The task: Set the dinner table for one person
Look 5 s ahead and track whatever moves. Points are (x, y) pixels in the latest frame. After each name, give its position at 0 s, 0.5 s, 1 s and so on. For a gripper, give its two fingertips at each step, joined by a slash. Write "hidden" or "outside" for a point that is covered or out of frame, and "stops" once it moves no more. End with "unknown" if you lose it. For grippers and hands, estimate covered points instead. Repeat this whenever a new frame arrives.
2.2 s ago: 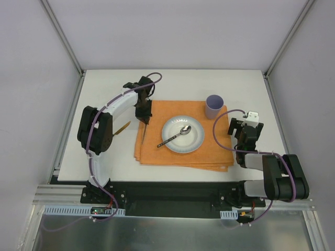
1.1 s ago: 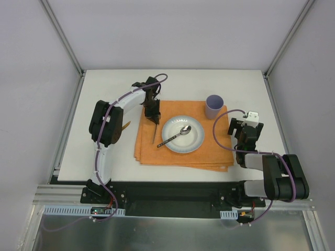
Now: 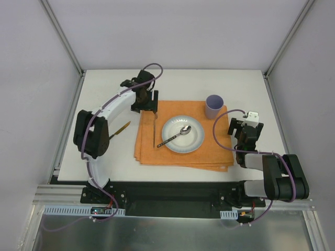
gold knife with dark handle: (116, 133) (116, 133) (116, 133) (116, 133) (116, 133) (115, 133) (115, 131) (115, 121) (120, 103) (138, 110) (157, 119)
robot's left gripper: (140, 112)/(154, 112) (115, 106)/(127, 118) (115, 120)/(121, 134) (113, 124)/(118, 137) (109, 127)/(116, 138) (108, 130)/(115, 140) (110, 135)/(110, 135) (109, 119)/(110, 119) (113, 109)/(114, 109) (136, 114)/(137, 115) (155, 124)/(155, 124)

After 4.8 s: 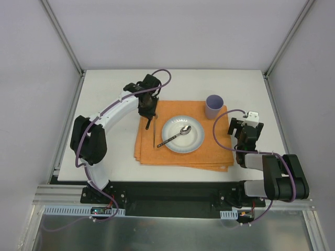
gold knife with dark handle: (153, 113) (162, 126) (169, 134) (172, 133) (175, 133) (177, 133) (176, 136) (175, 138) stops
robot's left gripper: (150, 118)/(151, 118) (158, 135)/(158, 135) (164, 141)/(165, 141) (172, 140)/(173, 140) (170, 133)/(171, 133) (174, 135)/(174, 135) (169, 135)/(177, 142) (167, 106)/(182, 119) (103, 107)/(125, 112) (98, 125)/(117, 126) (103, 122)/(120, 122)

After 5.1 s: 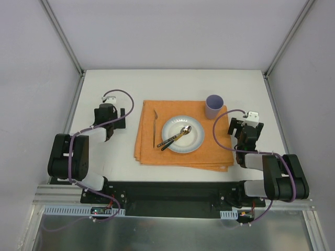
robot's left gripper: (104, 121)/(121, 121) (104, 122)/(121, 121) (103, 129)/(121, 129) (102, 123)/(120, 123) stops
robot's right gripper: (234, 123)/(252, 127) (234, 123)/(252, 127) (234, 123)/(252, 127) (234, 123)/(252, 127) (234, 123)/(252, 127) (235, 123)/(252, 127) (249, 97)/(270, 103) (211, 129)/(231, 126) (182, 142)/(199, 134) (177, 133)/(194, 126) (181, 118)/(198, 117)

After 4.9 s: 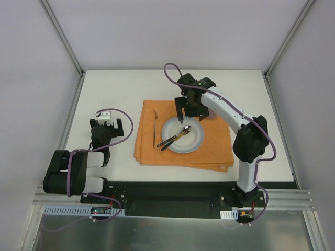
gold knife with dark handle: (175, 139) (175, 139) (175, 139) (175, 139) (175, 139) (175, 139) (175, 139) (175, 139) (175, 139) (175, 137) (178, 132)
robot's right gripper: (183, 123)/(200, 120) (176, 113)/(192, 122) (177, 118)/(190, 130) (174, 127)/(188, 138) (171, 132)/(184, 143) (168, 131)/(179, 143) (171, 131)/(181, 142) (172, 133)/(181, 142) (174, 134)/(180, 141) (177, 135)/(178, 137) (180, 132)/(180, 132)

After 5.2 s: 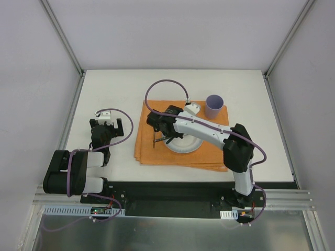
gold knife with dark handle: (179, 131) (192, 142) (204, 150) (214, 155) (214, 147) (216, 138) (209, 131) (212, 130) (214, 132) (215, 134) (216, 138)
robot's right gripper: (183, 128)/(183, 128) (194, 139)/(194, 139) (208, 153)/(208, 153) (213, 153)/(213, 153) (217, 144)/(217, 144) (217, 138)/(217, 138) (209, 132)/(209, 132) (211, 131)/(212, 132) (215, 134)/(215, 134) (215, 135)/(215, 135) (215, 135)/(219, 135)

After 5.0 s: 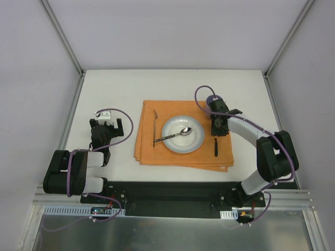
silver spoon: (174, 135) (174, 135) (174, 135) (174, 135) (174, 135) (174, 135) (174, 135) (174, 135) (172, 134) (172, 135) (182, 124)
robot's right gripper: (215, 135)/(219, 135) (218, 134)/(220, 134) (216, 138)/(220, 139) (203, 130)/(209, 134) (181, 125)/(186, 132) (177, 128)/(181, 135) (175, 130)/(180, 136) (172, 133)/(176, 137) (171, 132)/(173, 136) (173, 134)/(173, 135) (182, 124)/(183, 124)

